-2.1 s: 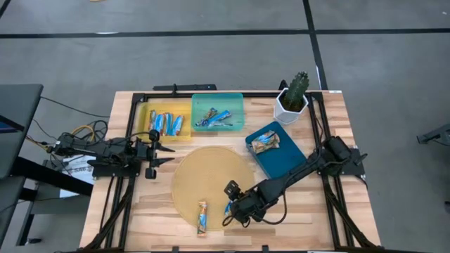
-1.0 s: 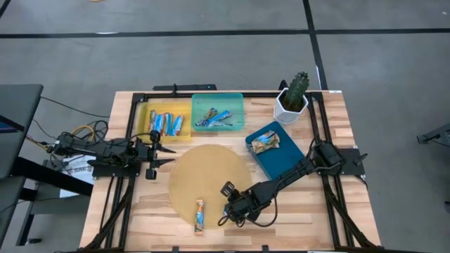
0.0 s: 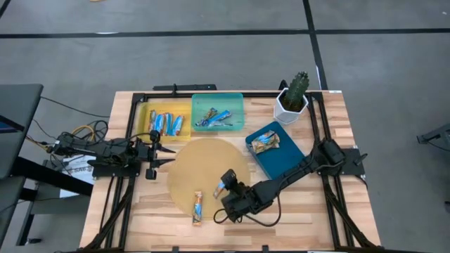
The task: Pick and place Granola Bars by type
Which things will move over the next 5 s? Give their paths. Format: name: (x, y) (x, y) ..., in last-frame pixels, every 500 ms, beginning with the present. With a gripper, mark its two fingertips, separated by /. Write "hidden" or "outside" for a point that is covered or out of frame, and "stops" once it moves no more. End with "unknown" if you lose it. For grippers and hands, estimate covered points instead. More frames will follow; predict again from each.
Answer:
orange and blue granola bar: (222, 185) (224, 165) (232, 150) (252, 136) (264, 131) (268, 136) (271, 144) (273, 151) stops
robot's right gripper: (225, 183)/(225, 181) (226, 157)/(226, 156) (234, 150)/(233, 149) (256, 135)/(255, 134) (270, 127)/(271, 125) (273, 138)/(273, 137) (274, 149)/(274, 147) (275, 150)/(275, 147) (273, 152)/(273, 146) (257, 165)/(255, 159) (234, 187)/(230, 184)

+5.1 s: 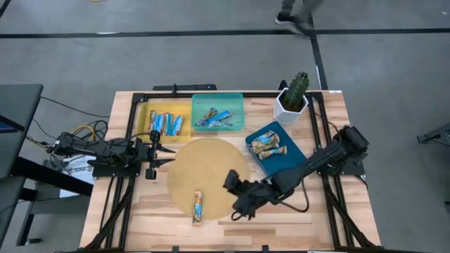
orange and blue granola bar: (198, 208) (198, 208) (198, 208) (198, 208) (198, 208) (198, 208) (197, 207) (197, 206) (195, 201) (192, 191) (198, 175)
robot's right gripper: (229, 190)/(225, 187) (218, 196)/(213, 193) (213, 201)/(205, 199) (205, 208)/(196, 206) (205, 211)/(194, 209) (204, 210)/(193, 207) (203, 208)/(194, 206) (199, 207)/(198, 206) (197, 200)/(197, 199) (194, 189)/(194, 189) (195, 172)/(195, 172)

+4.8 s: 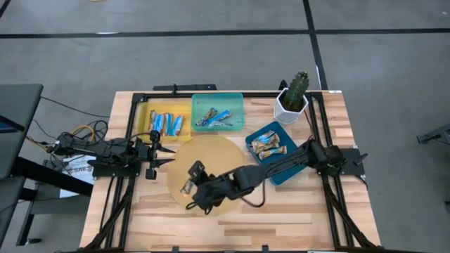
orange and blue granola bar: (191, 183) (209, 162) (227, 143) (244, 134) (260, 137) (269, 143) (271, 147) stops
robot's right gripper: (194, 181)/(193, 181) (204, 163)/(204, 163) (231, 152)/(231, 152) (245, 143)/(245, 143) (262, 140)/(262, 140) (275, 144)/(275, 144) (276, 146)/(276, 146) (274, 149)/(273, 145) (268, 151)/(268, 145) (270, 157)/(270, 152) (277, 174)/(275, 168)

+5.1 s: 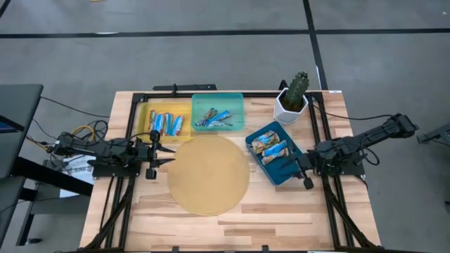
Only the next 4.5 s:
robot's right gripper: (279, 176)/(276, 171) (287, 179)/(283, 174) (286, 172)/(284, 166) (282, 164)/(280, 158) (280, 160)/(279, 154) stops

